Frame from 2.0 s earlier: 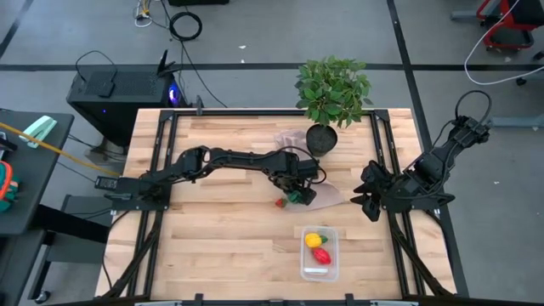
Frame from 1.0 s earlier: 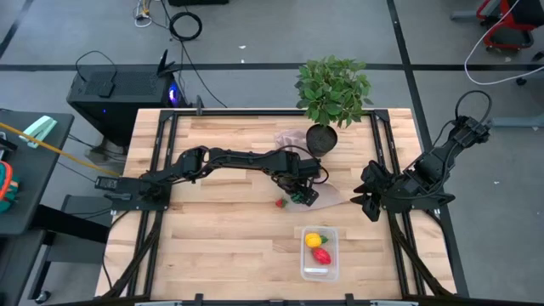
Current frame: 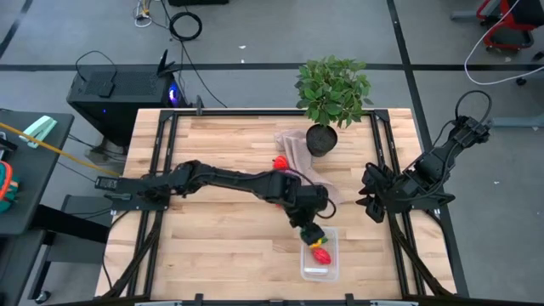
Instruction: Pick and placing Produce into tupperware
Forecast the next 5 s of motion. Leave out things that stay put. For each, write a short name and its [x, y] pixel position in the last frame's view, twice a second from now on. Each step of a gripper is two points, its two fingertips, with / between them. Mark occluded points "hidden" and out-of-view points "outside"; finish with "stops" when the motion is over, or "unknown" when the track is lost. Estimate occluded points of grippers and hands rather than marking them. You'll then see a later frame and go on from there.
green toy watermelon: [310, 230] [323, 240] [334, 260] [326, 261] [318, 264] [313, 269] stops
robot's left gripper: [307, 231]/[315, 243] [319, 237]/[324, 254] [338, 252]/[342, 274] [326, 251]/[331, 270] [323, 254]/[327, 274] [322, 256]/[327, 278] [301, 216]/[311, 233] [241, 185]/[254, 195] [249, 186]/[254, 193] [257, 173]/[260, 180] [249, 165]/[250, 172]
robot's right gripper: [357, 203]/[360, 194] [360, 206]/[363, 198] [365, 216]/[369, 208] [364, 221]/[367, 214] [364, 220]/[367, 213] [364, 220]/[367, 213] [362, 218]/[365, 211] [357, 210]/[360, 202] [352, 201]/[356, 193] [323, 205]/[326, 196] [292, 208]/[294, 200]

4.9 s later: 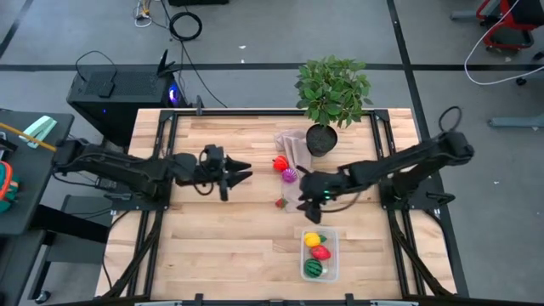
small toy strawberry: [280, 203] [280, 203] [280, 203] [280, 203] [280, 203] [280, 203] [281, 202] [280, 199] [281, 207] [293, 234] [315, 253]
robot's left gripper: [252, 166]/[254, 173] [242, 163]/[243, 169] stops
robot's right gripper: [297, 208]/[299, 200] [286, 209]/[288, 201] [286, 206]/[289, 199] [287, 208]/[289, 200] [286, 206]/[289, 199] [285, 206]/[288, 200] [285, 205]/[287, 202] [286, 204]/[286, 204] [284, 199]/[284, 199] [305, 244]/[305, 244] [329, 273]/[329, 273]

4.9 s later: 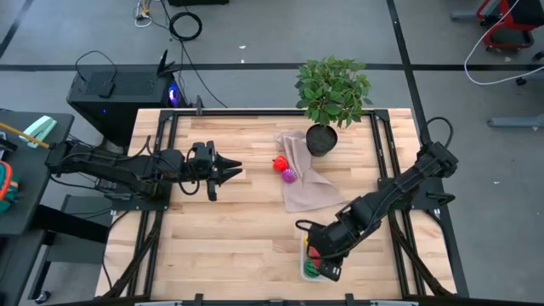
small toy strawberry: [314, 252] [319, 258] hidden hidden [325, 269] stops
robot's right gripper: [327, 267]/[327, 267] [335, 274]/[335, 274] [336, 275]/[337, 273] [327, 267]/[332, 262] [302, 223]/[307, 216] [281, 210]/[287, 192] [287, 193]/[294, 174] [284, 186]/[292, 168] [282, 191]/[290, 173] stops

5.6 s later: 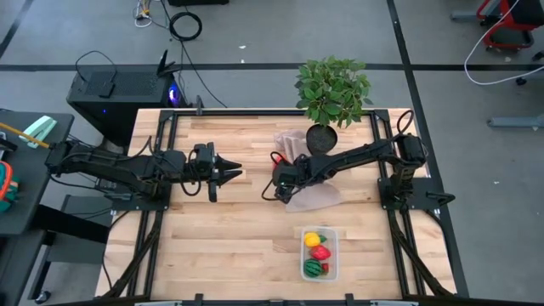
robot's right gripper: [279, 187]/[292, 170] [279, 183]/[291, 166] [283, 181]/[295, 165] [280, 182]/[292, 166] [282, 183]/[293, 169] [284, 182]/[291, 172] [279, 179]/[286, 169] [279, 184]/[287, 173] [280, 188]/[288, 177] [282, 191]/[290, 180] [289, 201]/[296, 190]

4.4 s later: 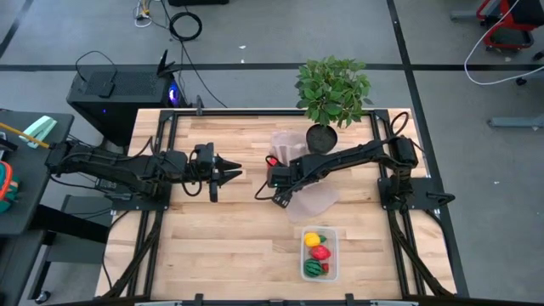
purple toy onion: hidden hidden [302, 212] [314, 236] hidden hidden hidden hidden hidden [325, 241] [325, 241]
robot's right gripper: [281, 191]/[289, 181] [287, 198]/[294, 186] [301, 226]/[306, 212] [316, 250]/[322, 237] [322, 250]/[329, 237] [321, 252]/[330, 236] [328, 261]/[337, 245] [322, 258]/[330, 242] [302, 247]/[308, 230] [277, 214]/[278, 195] [275, 203]/[275, 185]

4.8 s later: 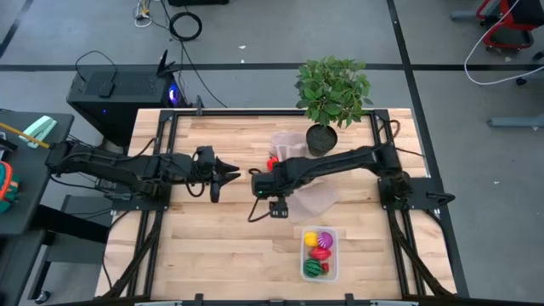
red toy bell pepper: [274, 164] hidden hidden hidden hidden [271, 170] hidden hidden [267, 171] [268, 179] [269, 184]
robot's right gripper: [274, 205]/[275, 187] [270, 191]/[271, 171] [268, 178]/[271, 157] [274, 180]/[276, 160] [271, 178]/[273, 157] [269, 179]/[272, 159] [270, 181]/[273, 161] [270, 180]/[272, 166] [268, 179]/[270, 164] [267, 180]/[269, 163] [284, 214]/[285, 197]

